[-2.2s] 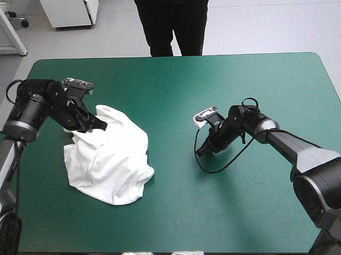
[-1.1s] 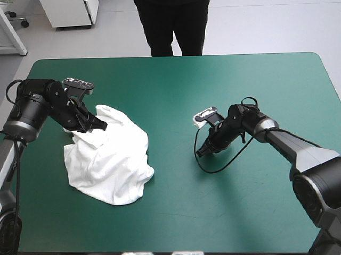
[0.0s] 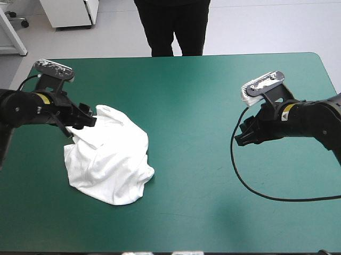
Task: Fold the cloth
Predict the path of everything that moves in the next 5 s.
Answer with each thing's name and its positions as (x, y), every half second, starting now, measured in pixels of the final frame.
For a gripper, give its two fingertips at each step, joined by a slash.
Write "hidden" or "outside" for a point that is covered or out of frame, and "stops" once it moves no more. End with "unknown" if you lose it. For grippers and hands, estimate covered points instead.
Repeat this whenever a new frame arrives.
white t-shirt: (108, 157) (108, 157) (114, 157) (160, 156) (167, 154) (174, 152) stops
left gripper: (82, 106)/(92, 113) (101, 134)/(116, 141) (115, 141)/(118, 142) (169, 136)/(173, 137) (161, 127)/(169, 132) (152, 118)/(165, 126) (143, 126)/(157, 134) (132, 144)/(147, 151) (138, 150)/(143, 152) stops
right gripper: (241, 126)/(246, 130) (244, 125)/(252, 121) (245, 125)/(253, 120) (248, 126)/(258, 118) (248, 126)/(258, 118) (248, 126)/(258, 118) (247, 126)/(258, 117) (247, 125)/(258, 116) (244, 129)/(253, 115) (228, 132)/(241, 126) (215, 145)/(231, 143)

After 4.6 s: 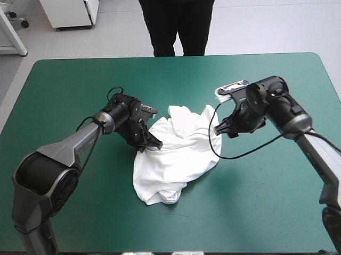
white t-shirt: (176, 151) (176, 151) (172, 118) (168, 85) (182, 76) (168, 117) (182, 127) (187, 131) (186, 137) stops
left gripper: (140, 151)/(143, 152) (140, 151)/(143, 152) (114, 103)/(117, 104) (87, 54)/(90, 56) (8, 13)/(8, 18) (39, 40)/(43, 45) (93, 75)/(96, 78) (114, 87)/(117, 88) (109, 92)/(123, 97) (117, 108)/(136, 113) (127, 124)/(150, 129)
right gripper: (223, 133)/(237, 131) (211, 150)/(228, 148) (221, 102)/(232, 101) (230, 54)/(236, 52) (285, 13)/(288, 8) (249, 52)/(251, 46) (218, 72)/(220, 70) (206, 86)/(208, 85) (219, 94)/(233, 90) (232, 106)/(242, 96) (245, 118)/(249, 103)

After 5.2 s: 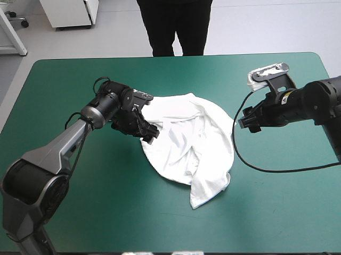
white t-shirt: (186, 138) (186, 138) (186, 138) (186, 138) (186, 139) (185, 135) (177, 116) (169, 92) (163, 84) (147, 110) (165, 151)
left gripper: (129, 134)/(150, 143) (133, 142)/(154, 149) (142, 143)/(144, 145) (142, 143)/(144, 145) (142, 143)/(144, 145) (145, 141)/(148, 142) (128, 103)/(131, 105) (94, 46)/(97, 49) (45, 12)/(48, 17) (8, 42)/(8, 46) (61, 56)/(65, 61)
right gripper: (245, 125)/(250, 110) (233, 140)/(242, 127) (217, 189)/(233, 200) (210, 203)/(225, 207) (208, 200)/(213, 202) (210, 185)/(213, 185) (221, 123)/(224, 123) (250, 54)/(253, 52) (306, 29)/(311, 24) (327, 55)/(330, 50) (260, 83)/(263, 78)

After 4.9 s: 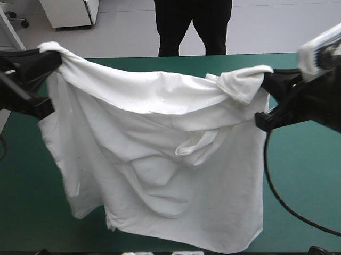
white t-shirt: (164, 150) (172, 155) (179, 158) (180, 161) (180, 162) (180, 162) (180, 162) (180, 161) (179, 161) (156, 154) (124, 145)
left gripper: (55, 54)/(60, 59) (97, 71)/(100, 74) (131, 82)/(133, 84) (135, 88)/(144, 89) (120, 101)/(135, 101) (104, 132)/(119, 134) (96, 152)/(109, 154) (98, 155)/(106, 157) (99, 159)/(103, 160) (69, 140)/(72, 140) (27, 111)/(30, 112)
right gripper: (262, 82)/(265, 76) (247, 91)/(249, 88) (236, 96)/(238, 95) (234, 100)/(245, 101) (246, 97)/(265, 95) (262, 110)/(280, 105) (272, 118)/(289, 113) (274, 119)/(291, 114) (275, 120)/(293, 116) (269, 122)/(286, 117) (258, 125)/(276, 119)

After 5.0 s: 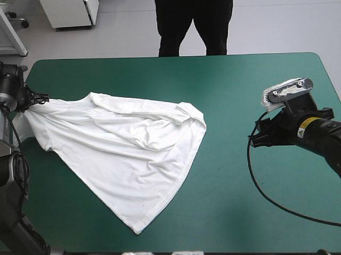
left gripper: (23, 109)/(26, 109) (26, 106)/(36, 106) (37, 98)/(52, 100) (85, 122)/(100, 128) (107, 220)/(120, 222) (114, 227)/(122, 228) (118, 220)/(122, 221) (119, 218)/(121, 219) stops
right gripper: (257, 125)/(275, 120) (249, 130)/(266, 124) (244, 132)/(261, 126) (249, 134)/(265, 127) (249, 133)/(264, 128) (242, 132)/(257, 129) (235, 130)/(248, 131) (217, 123)/(228, 127) (193, 113)/(203, 122) (182, 107)/(190, 118) (183, 110)/(188, 119)

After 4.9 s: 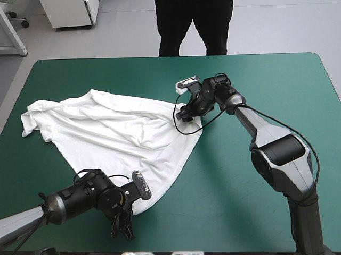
white t-shirt: (118, 143) (118, 143) (120, 135) (139, 110) (159, 104) (181, 108) (191, 91) (184, 30) (187, 66) (186, 100) (183, 118)
left gripper: (119, 218)/(121, 218) (120, 216)/(122, 217) (124, 183)/(126, 185) (101, 96)/(103, 99) outside outside outside outside outside (117, 130)/(119, 132) (114, 169)/(116, 171)
right gripper: (182, 109)/(188, 121) (186, 113)/(189, 115) (195, 101)/(197, 102) (215, 62)/(217, 62) outside outside outside outside outside (251, 126)/(253, 127) (246, 156)/(248, 157)

